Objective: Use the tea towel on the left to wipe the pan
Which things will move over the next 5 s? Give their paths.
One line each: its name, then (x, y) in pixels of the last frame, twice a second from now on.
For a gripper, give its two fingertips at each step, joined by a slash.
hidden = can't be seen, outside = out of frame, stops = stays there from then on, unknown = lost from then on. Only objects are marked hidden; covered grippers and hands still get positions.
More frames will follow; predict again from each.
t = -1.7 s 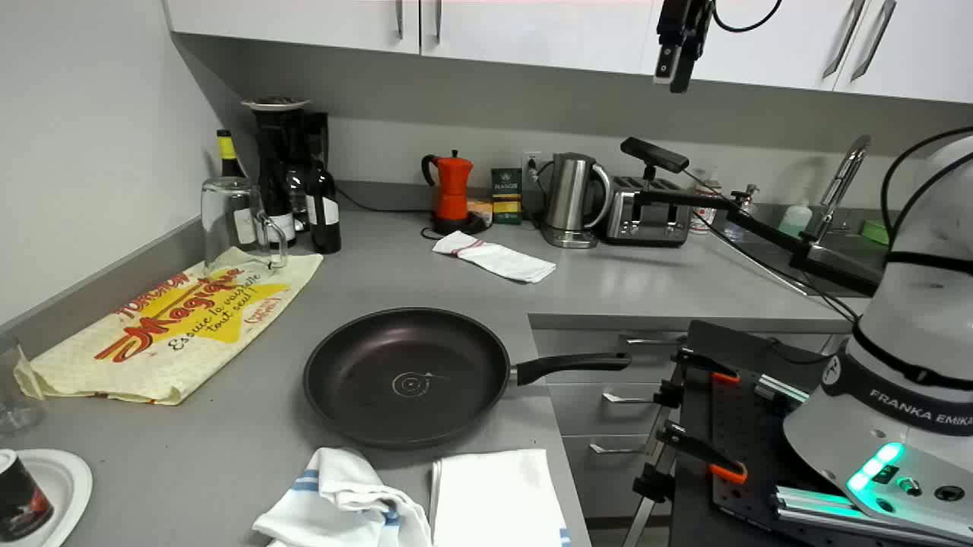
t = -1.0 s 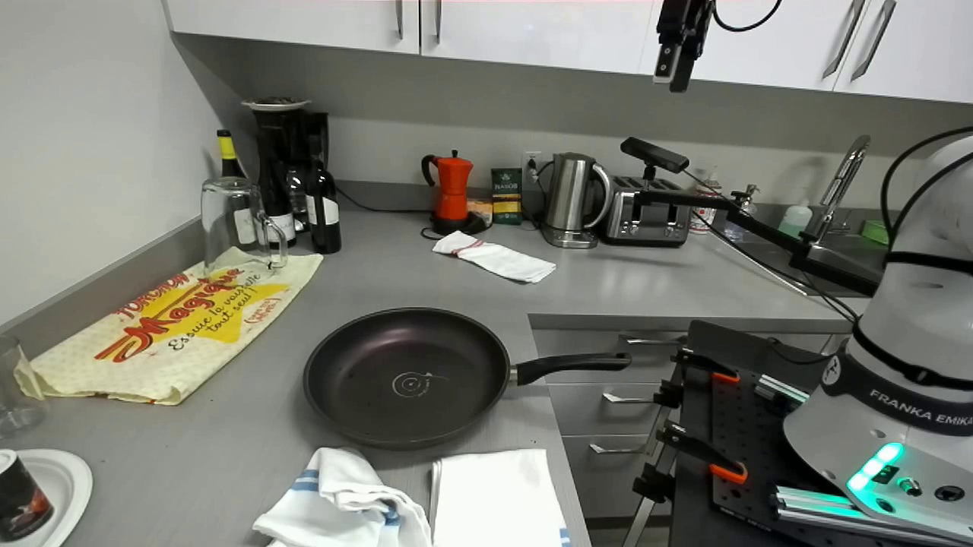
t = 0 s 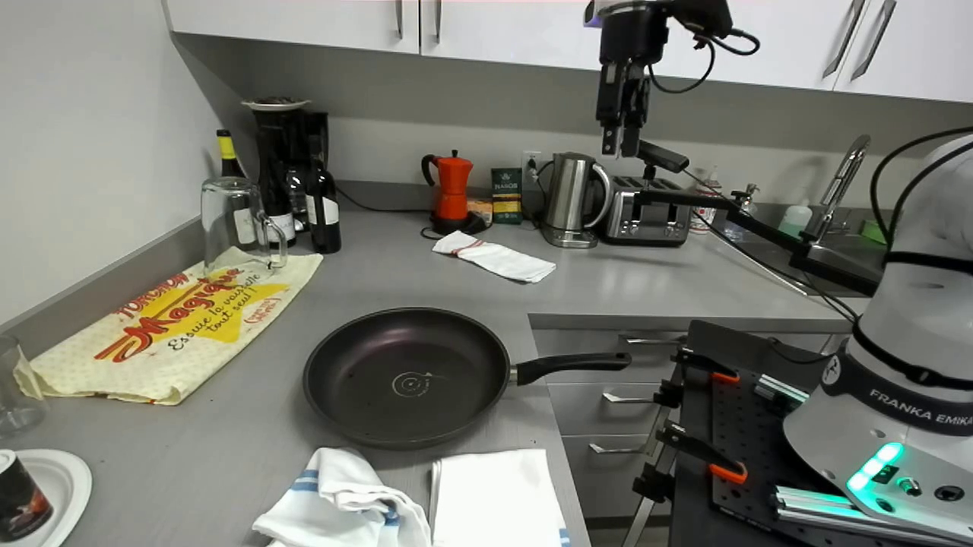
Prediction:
gripper: (628, 156)/(609, 160) (579, 220)/(562, 237) (538, 278)/(510, 305) (488, 329)/(444, 363) (452, 379)/(395, 416) (427, 430)/(357, 468) (418, 463)/(345, 506) (391, 483)/(315, 522) (396, 508)/(338, 545) (379, 532)/(361, 545) (362, 526)/(352, 532)

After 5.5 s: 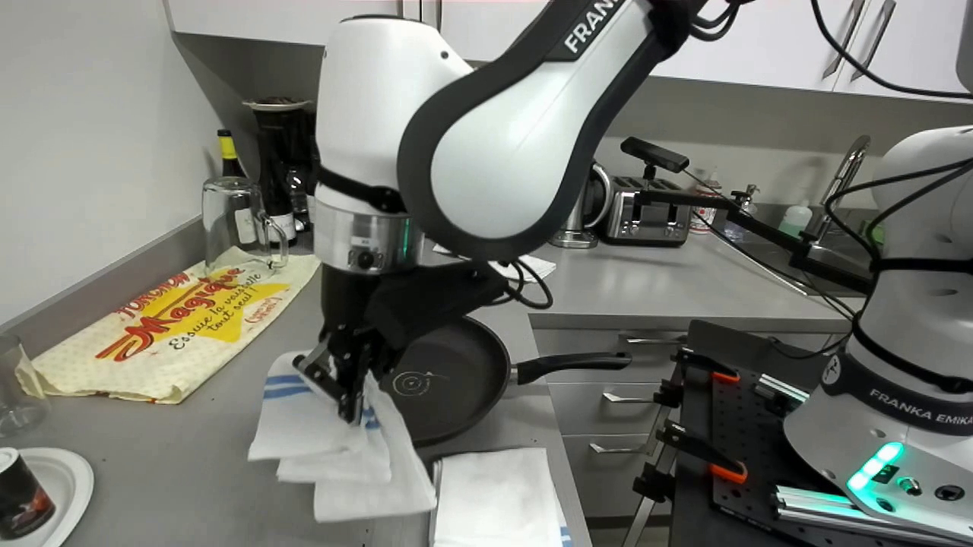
crumpled white tea towel with blue stripes: (344, 439) (394, 351) (437, 278) (434, 301) (426, 317) (417, 322) (414, 328) (412, 335) (405, 359) (402, 389) (408, 406)
gripper: (359, 416)/(350, 422) (426, 286)/(422, 289) (451, 265)/(447, 268) (444, 288)/(440, 291) (439, 305)/(436, 309) (429, 310)/(426, 314) (428, 321)/(425, 325) (430, 334)/(427, 338) (423, 350)/(419, 354) (422, 390)/(417, 395) (435, 413)/(430, 417)

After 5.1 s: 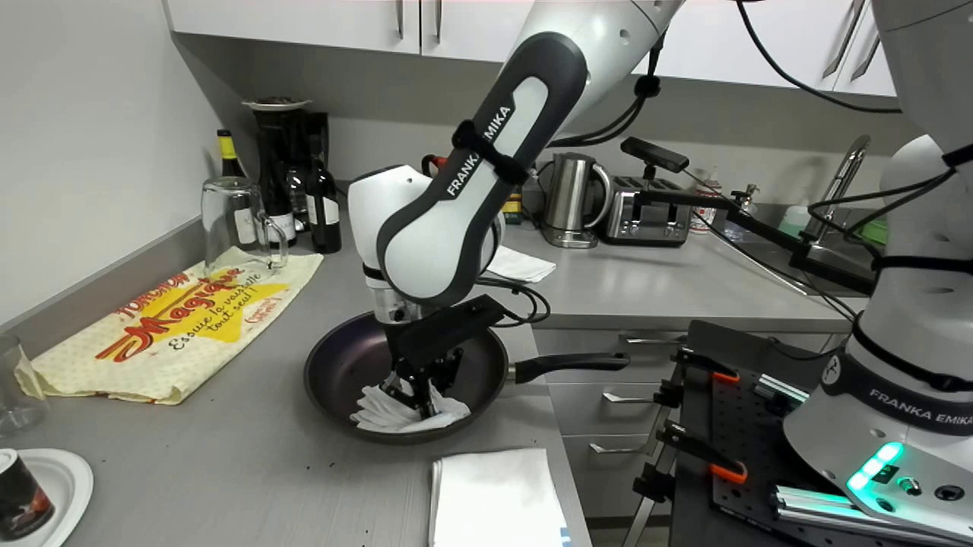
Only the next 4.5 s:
crumpled white tea towel with blue stripes: (409, 409) (400, 410) (390, 411) (384, 421) (386, 468) (389, 515) (393, 525) stops
gripper: (438, 417)/(433, 421) (451, 429)/(444, 433) (437, 421)/(431, 425) (389, 391)/(381, 394) (388, 450)/(379, 458) (413, 515)/(404, 526) (409, 501)/(374, 539) (420, 458)/(355, 522) (490, 373)/(452, 420) (626, 295)/(627, 334)

